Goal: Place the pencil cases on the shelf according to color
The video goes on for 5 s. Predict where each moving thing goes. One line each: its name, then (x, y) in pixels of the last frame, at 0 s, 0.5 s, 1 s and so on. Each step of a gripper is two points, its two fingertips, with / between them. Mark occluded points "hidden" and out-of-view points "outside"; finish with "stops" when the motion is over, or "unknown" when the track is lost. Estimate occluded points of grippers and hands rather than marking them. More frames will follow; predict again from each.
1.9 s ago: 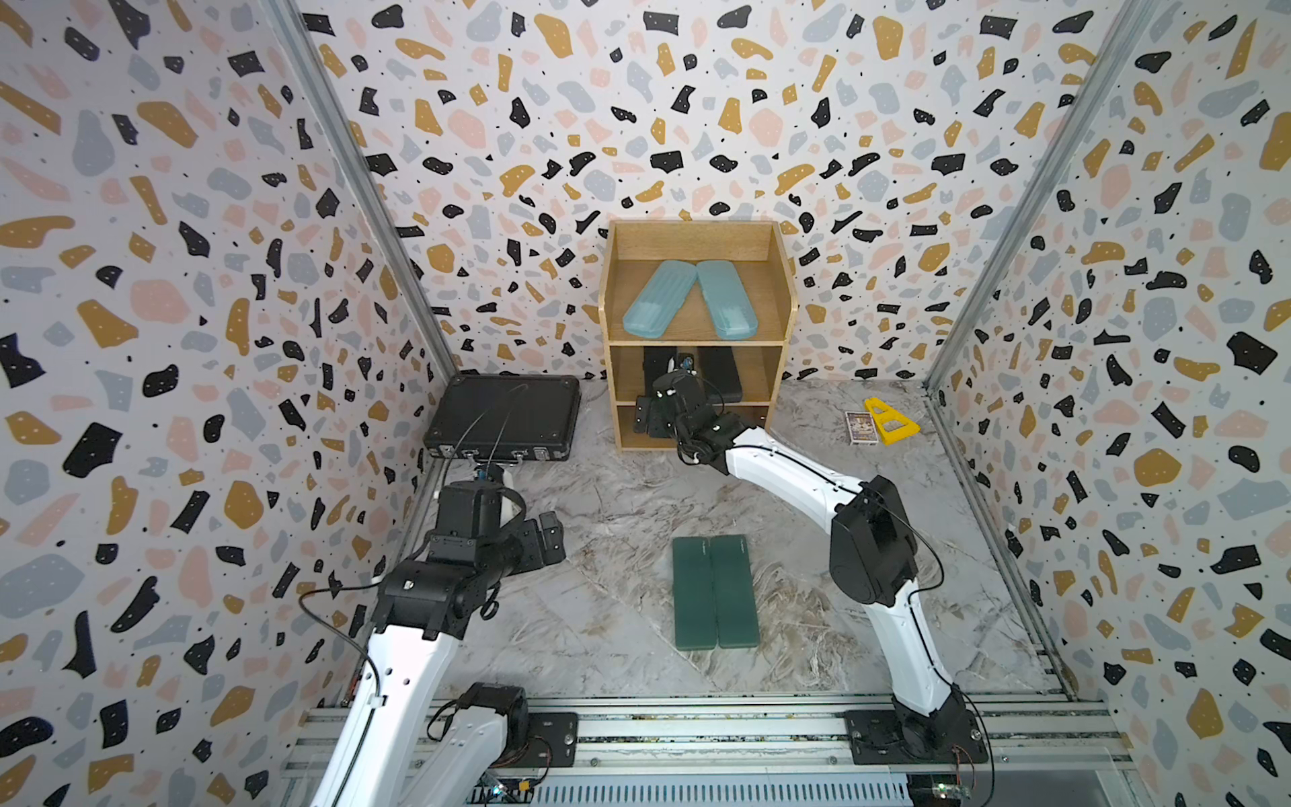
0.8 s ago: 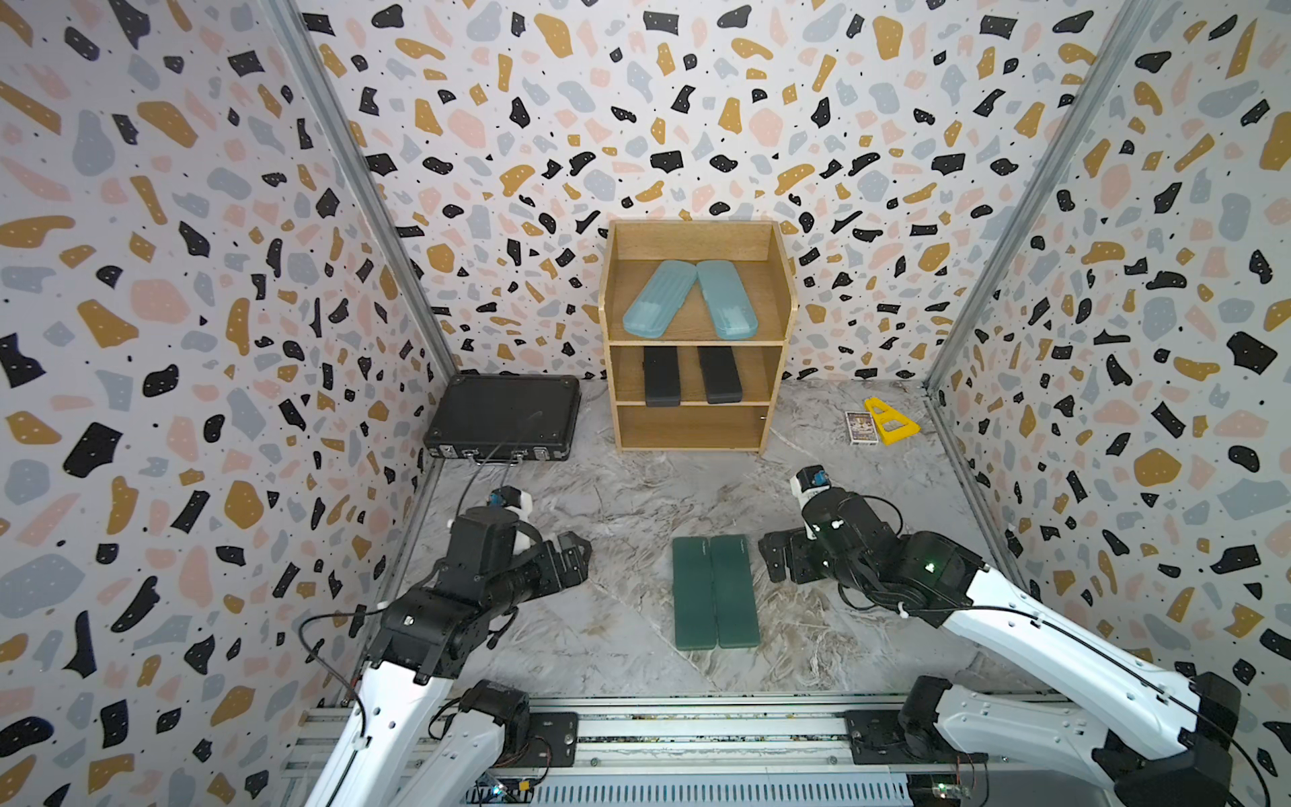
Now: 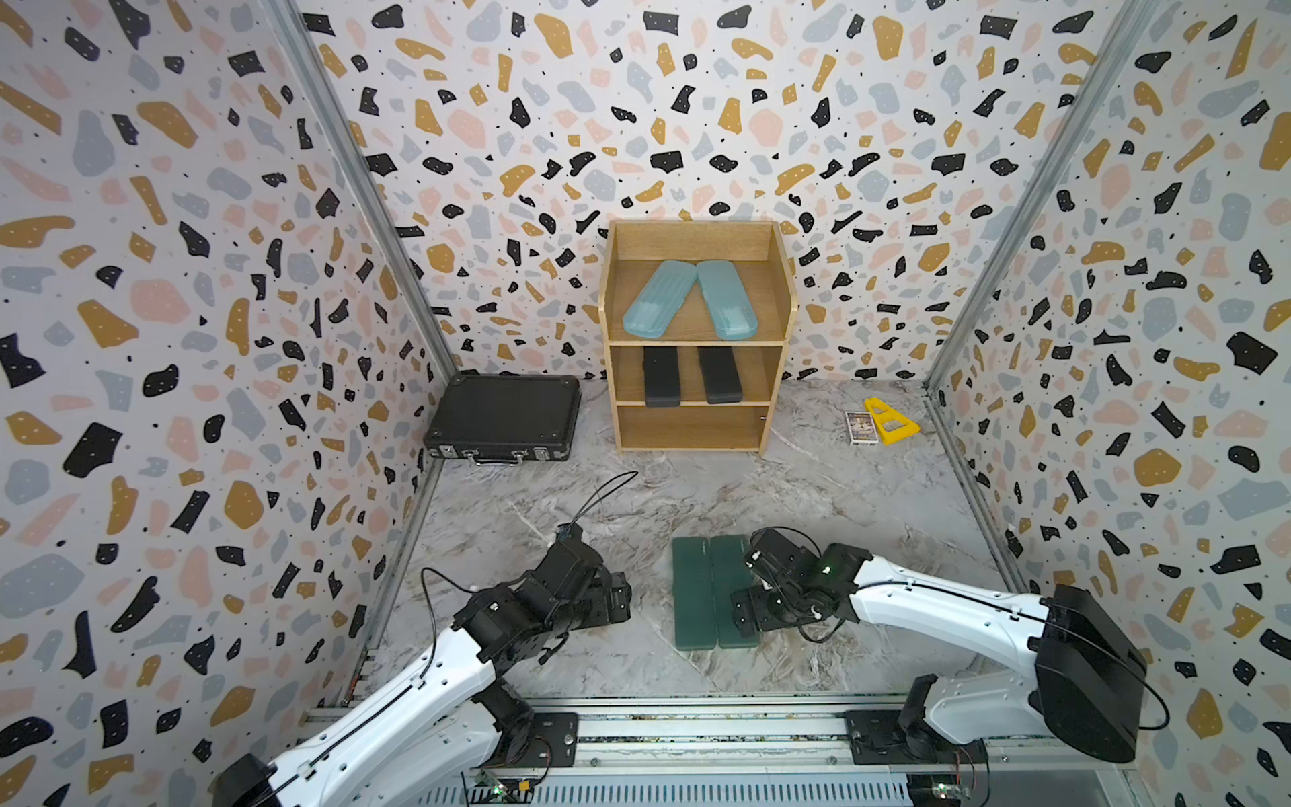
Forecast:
dark green pencil case: (734, 591) (735, 591) (738, 589) (740, 589) (740, 589) (740, 589) (740, 589) (745, 580) (761, 545) (745, 516) (729, 488)
robot's right gripper: (728, 621)/(777, 613) (710, 625)/(759, 616) (726, 624)/(776, 614) (744, 640)/(793, 631) (727, 645)/(776, 633) (725, 643)/(774, 633) (729, 643)/(769, 636) (743, 640)/(779, 634) (754, 594)/(792, 589) (732, 550)/(767, 546) (717, 524)/(749, 522)

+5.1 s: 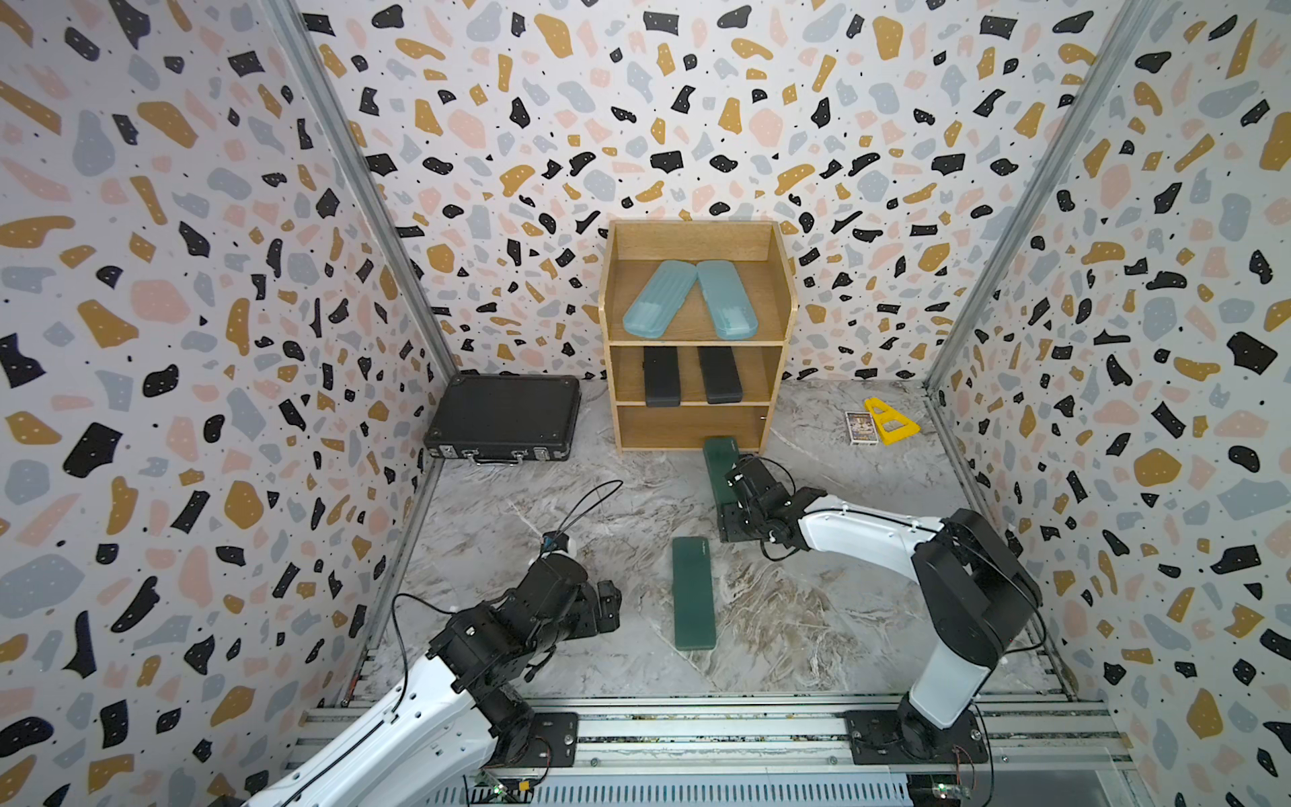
dark green pencil case: (726, 482) (722, 456) (718, 435) stops
robot's right gripper: (717, 517)/(748, 516) (708, 485)/(738, 487) (702, 466)/(730, 471) (705, 468)/(734, 474) (702, 467)/(731, 472) (711, 462)/(747, 470) (714, 448)/(748, 456) (744, 471)/(752, 473) (731, 475)/(732, 475) (722, 453)/(728, 455) (730, 486)/(773, 496)

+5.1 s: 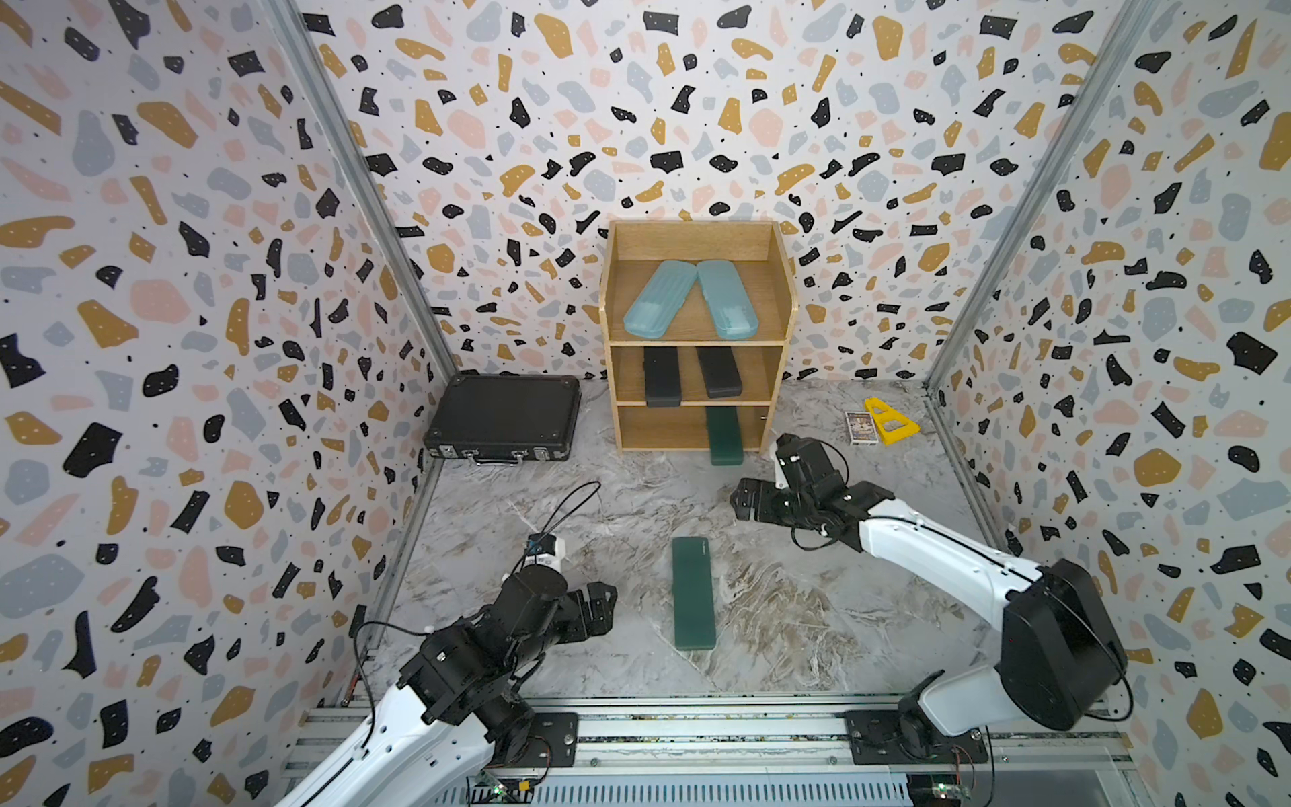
dark green pencil case: (694, 593) (694, 593) (694, 593) (694, 593) (694, 593) (699, 583) (704, 541) (685, 489) (668, 463) (671, 444) (672, 435)
robot's left gripper: (567, 600)/(617, 592) (564, 604)/(615, 594) (551, 595)/(604, 583) (547, 594)/(600, 582) (547, 594)/(600, 582) (547, 594)/(600, 582) (548, 593)/(601, 582) (550, 589)/(603, 576) (544, 569)/(598, 554) (538, 552)/(589, 531) (548, 522)/(595, 498)
robot's right gripper: (733, 506)/(775, 515) (705, 612)/(754, 608) (662, 644)/(715, 636) (662, 649)/(713, 643) (668, 649)/(711, 644) (684, 640)/(722, 635) (690, 578)/(728, 574) (663, 522)/(696, 521) (652, 491)/(684, 494) (655, 475)/(685, 481) (655, 468)/(684, 475)

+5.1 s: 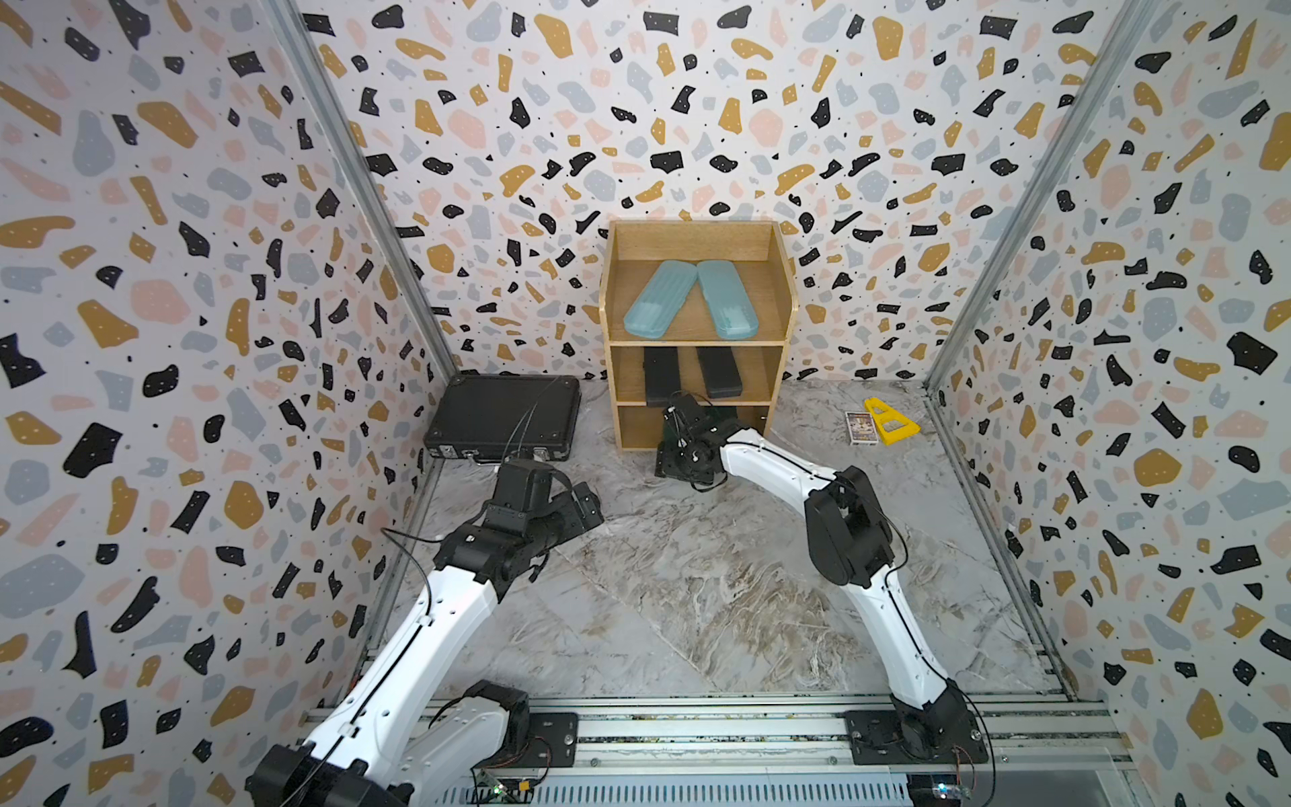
robot's left gripper: (548, 520)/(595, 496) (551, 515)/(596, 492) (553, 519)/(597, 496) (552, 517)/(596, 493) (551, 517)/(595, 493) (551, 517)/(595, 493) (546, 513)/(591, 490) (547, 527)/(592, 503) (547, 528)/(591, 504) (541, 526)/(586, 502) (506, 511)/(558, 490)
robot's right gripper: (655, 467)/(684, 474) (659, 465)/(689, 471) (660, 465)/(690, 472) (658, 465)/(692, 472) (678, 466)/(713, 475) (672, 463)/(707, 472) (690, 468)/(720, 474) (693, 473)/(701, 475) (686, 467)/(691, 469) (680, 475)/(694, 481) (721, 470)/(749, 475)

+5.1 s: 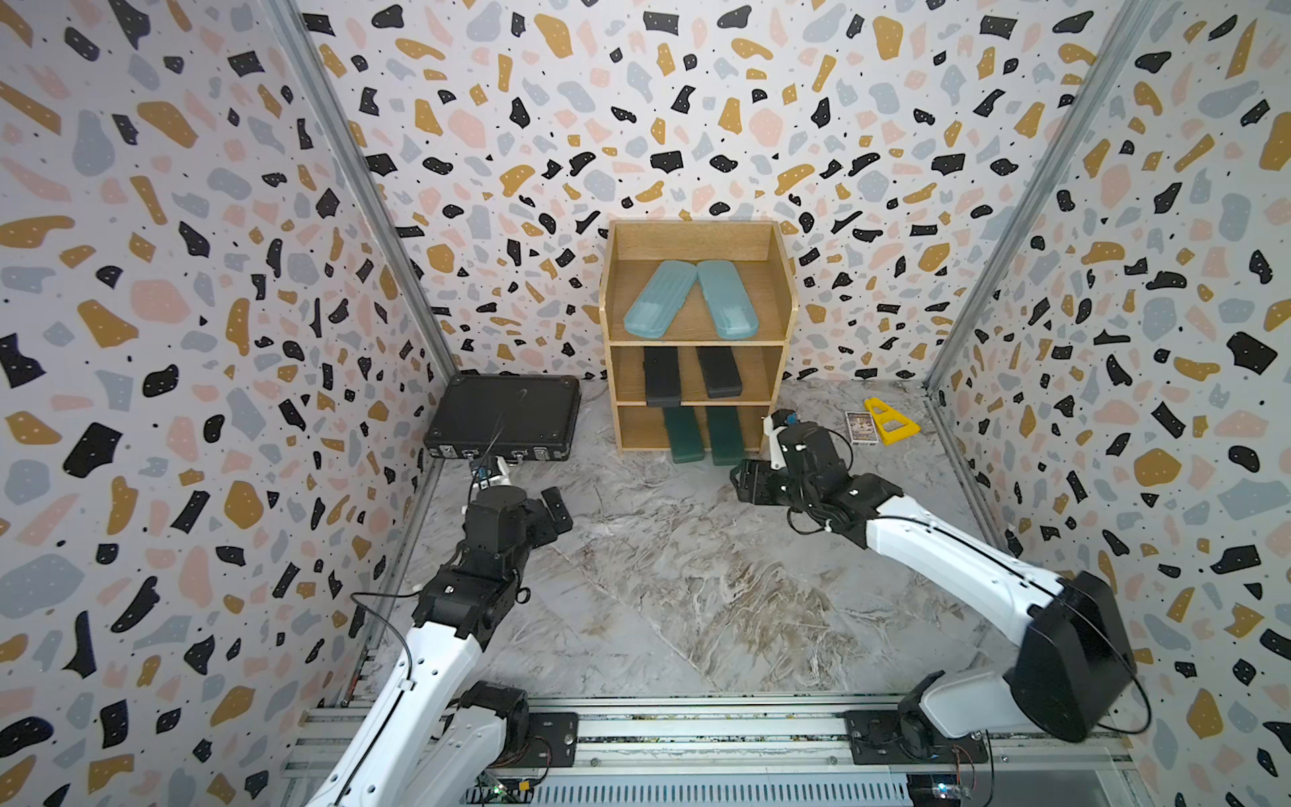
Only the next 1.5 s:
robot's right gripper: (739, 473)/(771, 475) (841, 490)/(899, 486) (884, 503)/(938, 511) (865, 497)/(917, 503)

